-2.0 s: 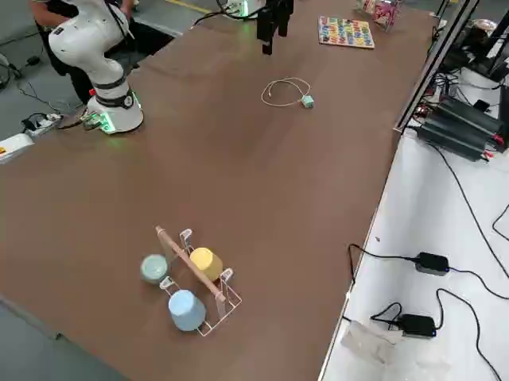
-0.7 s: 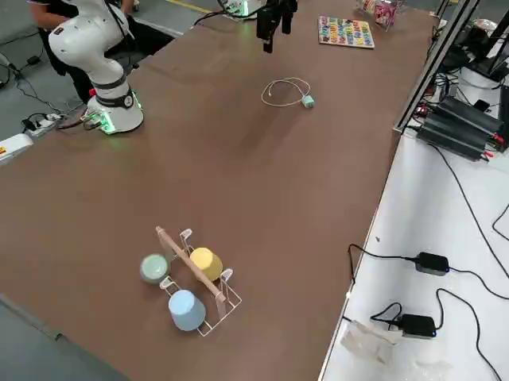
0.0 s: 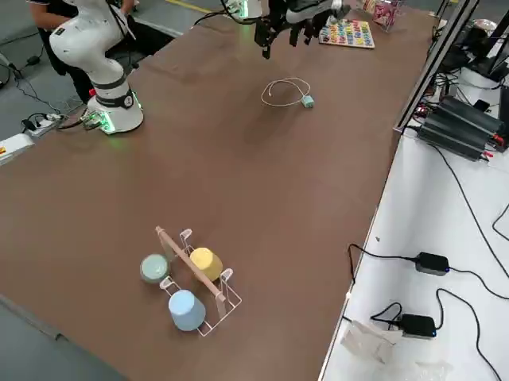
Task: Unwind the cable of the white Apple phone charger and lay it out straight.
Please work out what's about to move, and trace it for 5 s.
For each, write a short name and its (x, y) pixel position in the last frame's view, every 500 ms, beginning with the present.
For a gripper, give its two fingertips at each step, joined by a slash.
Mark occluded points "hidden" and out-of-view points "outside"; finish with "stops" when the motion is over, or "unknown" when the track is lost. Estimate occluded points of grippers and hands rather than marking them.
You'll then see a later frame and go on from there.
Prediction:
white phone charger with cable: (289, 93) (289, 93) (289, 93) (289, 93) (289, 92) (289, 92) (291, 90) (294, 83) (293, 78) (291, 73) (288, 68)
robot's left gripper: (307, 42)/(315, 36) (301, 64)/(308, 58) (297, 74)/(303, 69) (296, 79)/(301, 73) (297, 78)/(299, 75) (298, 77)/(298, 77) (300, 72)/(300, 72) (303, 50)/(304, 50) (304, 30)/(304, 30) (298, 23)/(299, 22) (287, 15)/(287, 15)
robot's right gripper: (267, 57)/(291, 46) (268, 60)/(294, 51) (271, 64)/(296, 57) (271, 65)/(296, 59) (271, 65)/(297, 60) (272, 65)/(298, 59) (277, 60)/(302, 55) (291, 55)/(316, 51) (292, 56)/(317, 51) (293, 60)/(317, 57) (298, 69)/(321, 66)

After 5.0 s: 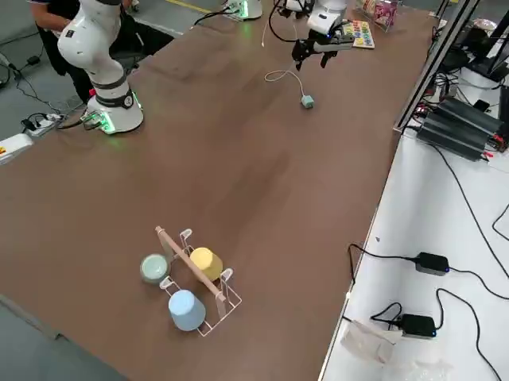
white phone charger with cable: (288, 68) (286, 66) (282, 68) (278, 70) (276, 69) (273, 68) (272, 69) (272, 69) (275, 71) (280, 75) (285, 79)
robot's left gripper: (287, 15)/(287, 15) outside outside outside outside outside outside outside outside outside outside
robot's right gripper: (298, 69)/(321, 66) (306, 68)/(326, 63) (307, 79)/(325, 74) (303, 91)/(319, 86) (301, 93)/(318, 89) (296, 94)/(312, 90) (298, 97)/(314, 93) (297, 102)/(311, 98) (300, 103)/(308, 101) (307, 106)/(314, 103) (325, 105)/(331, 100)

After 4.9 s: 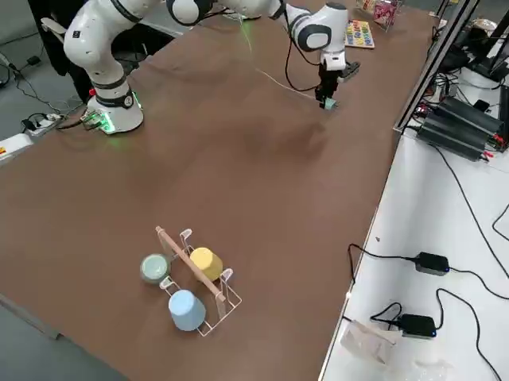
white phone charger with cable: (285, 78) (288, 81) (291, 85) (293, 88) (290, 88) (288, 89) (280, 88) (274, 88) stops
robot's right gripper: (323, 106)/(328, 101) (328, 108)/(331, 102) (331, 114)/(334, 108) (334, 116)/(336, 110) (331, 120)/(335, 110) (338, 118)/(345, 105) (351, 125)/(353, 111) (347, 133)/(342, 115) (295, 112)/(299, 93) (266, 71)/(278, 55) (260, 55)/(275, 41)

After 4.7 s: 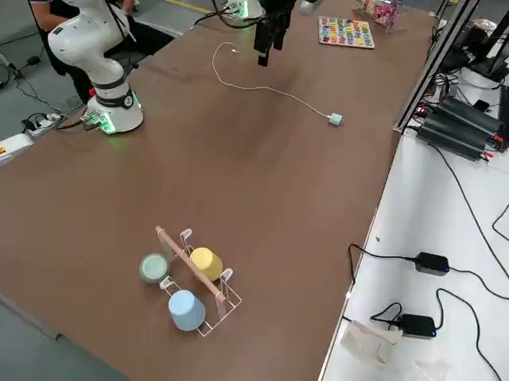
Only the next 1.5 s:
robot's right gripper: (264, 64)/(277, 49) (261, 52)/(275, 38) (264, 54)/(278, 40) (270, 55)/(284, 41)

